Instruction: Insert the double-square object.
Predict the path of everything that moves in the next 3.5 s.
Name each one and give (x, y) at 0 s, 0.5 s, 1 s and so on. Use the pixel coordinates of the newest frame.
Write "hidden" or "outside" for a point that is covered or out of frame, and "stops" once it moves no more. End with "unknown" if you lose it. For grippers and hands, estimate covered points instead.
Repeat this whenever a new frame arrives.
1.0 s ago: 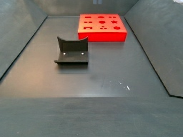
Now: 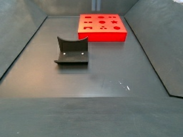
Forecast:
blue-grey double-square peg: (96, 1) (90, 2) (85, 3) (85, 5) (87, 7) (88, 7) (88, 8) (87, 15)

